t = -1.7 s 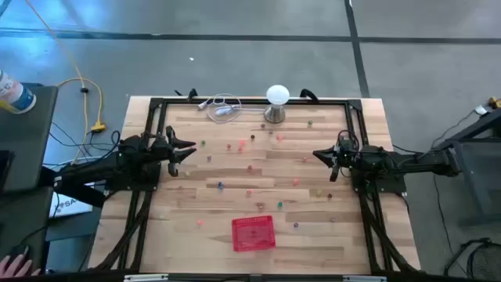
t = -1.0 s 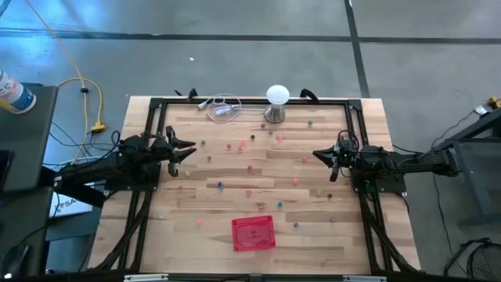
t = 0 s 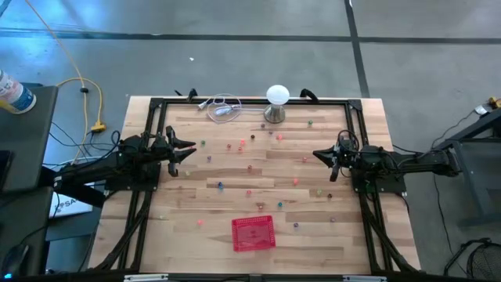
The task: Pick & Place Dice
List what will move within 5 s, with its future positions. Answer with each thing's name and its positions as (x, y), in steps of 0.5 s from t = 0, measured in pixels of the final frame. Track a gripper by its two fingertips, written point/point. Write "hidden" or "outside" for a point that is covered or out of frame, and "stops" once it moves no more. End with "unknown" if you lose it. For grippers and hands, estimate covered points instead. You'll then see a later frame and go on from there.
robot's left gripper: (197, 145)/(197, 150) (197, 145)/(197, 150) (197, 145)/(197, 150) (197, 144)/(197, 149) (195, 141)/(195, 146) (191, 138)/(191, 143) (188, 135)/(189, 140) (205, 143)/(205, 147) stops
robot's right gripper: (312, 153)/(312, 152) (312, 153)/(312, 152) (313, 151)/(313, 151) (313, 150)/(313, 150) (313, 151)/(313, 150) (312, 156)/(312, 156) (314, 146)/(316, 141) (310, 156)/(314, 152) (301, 158)/(306, 153) stops

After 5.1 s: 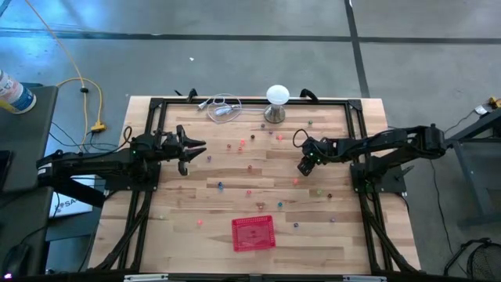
translucent red die: hidden hidden (274, 164) (270, 181) (263, 210) (253, 228) (243, 235) stops
robot's left gripper: (207, 144)/(207, 149) (207, 144)/(207, 149) (206, 142)/(206, 147) (212, 159)/(211, 164) (211, 183)/(209, 189) (208, 193)/(205, 198) (204, 200)/(202, 205) (191, 219)/(188, 224) (199, 211)/(196, 219) (197, 216)/(192, 225) (198, 218)/(192, 226)
robot's right gripper: (302, 160)/(307, 155) (305, 159)/(305, 158) (279, 164)/(279, 162) (266, 180)/(266, 178) (263, 229)/(263, 227) (250, 230)/(251, 222) (248, 230)/(250, 221) (245, 250)/(243, 238) stops

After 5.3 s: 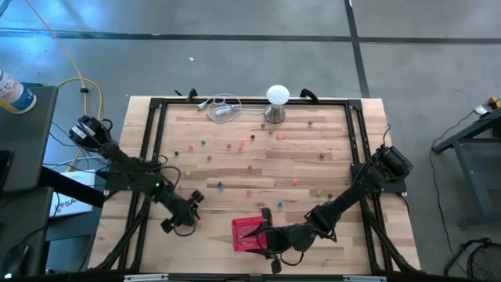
coral orange die: (200, 223) (200, 223) (199, 224) (199, 224) (199, 224) (200, 223) (209, 223) (227, 228) (245, 228) (253, 233) (253, 233)
robot's left gripper: (199, 219)/(193, 225) (201, 221)/(195, 226) (201, 223)/(194, 228) (198, 223)/(194, 225) (199, 222)/(195, 225) (198, 223)/(196, 224) (210, 215)/(208, 217) (229, 228)/(228, 231) (247, 226)/(244, 233) (246, 230)/(241, 241) (247, 231)/(242, 241)
robot's right gripper: (245, 251)/(243, 240) (245, 251)/(243, 240) (245, 253)/(244, 241) (246, 254)/(244, 243) (246, 254)/(244, 243) (245, 254)/(244, 243) (248, 259)/(246, 247) (251, 264)/(250, 256) outside/(256, 277) (250, 253)/(249, 245) (244, 239)/(244, 232)

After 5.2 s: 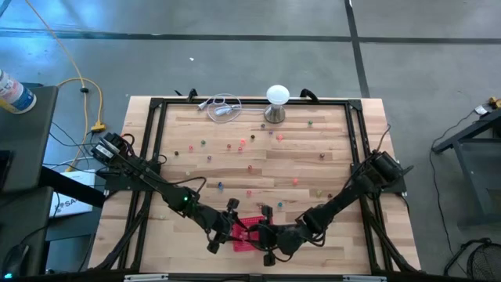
robot's left gripper: (247, 231)/(242, 242) (239, 242)/(233, 252) (221, 261)/(214, 272) (215, 268)/(207, 279) (217, 263)/(209, 274) (216, 264)/(208, 275) (216, 264)/(208, 275) (217, 262)/(210, 273) (221, 255)/(215, 266) stops
robot's right gripper: (245, 239)/(245, 232) (255, 249)/(254, 241) (294, 240)/(297, 235) (297, 233)/(304, 225) (293, 227)/(300, 220) (292, 224)/(299, 217) (296, 222)/(299, 219) (280, 222)/(280, 220) (259, 229)/(260, 227) (254, 232)/(255, 227) (253, 233)/(254, 229)

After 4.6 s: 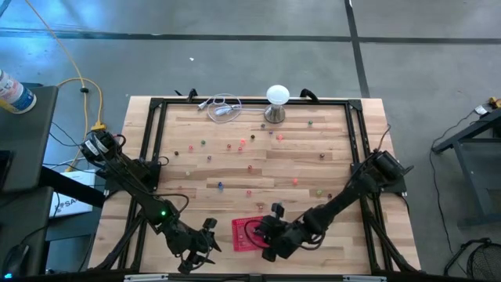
robot's right gripper: (254, 233)/(255, 229) (253, 234)/(254, 230) (254, 236)/(255, 231) (252, 236)/(255, 225) (279, 218)/(285, 210) (284, 212)/(291, 204) (291, 199)/(299, 195) (294, 187)/(302, 184) (290, 181)/(298, 178) (292, 180)/(297, 177) (294, 179)/(296, 179)

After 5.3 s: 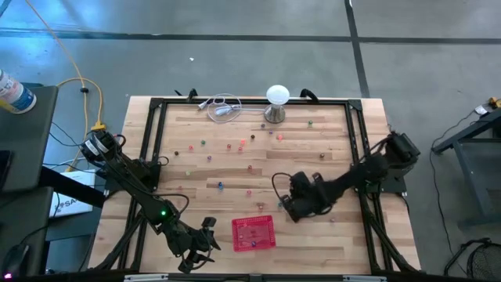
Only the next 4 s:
coral pink die: hidden (268, 226) (259, 236) stops
robot's left gripper: (220, 251)/(214, 263) (221, 250)/(216, 261) (221, 250)/(215, 261) (238, 230)/(235, 242) (249, 229)/(247, 240) (254, 226)/(252, 237) (253, 232)/(250, 243) (237, 232)/(233, 242) (213, 200)/(213, 209)
robot's right gripper: (291, 186)/(292, 185) (267, 231)/(267, 229) (257, 239)/(258, 229) (255, 238)/(256, 224) (251, 231)/(253, 217) (250, 231)/(252, 217) (250, 231)/(252, 217) (250, 237)/(251, 222) (250, 239)/(250, 224)

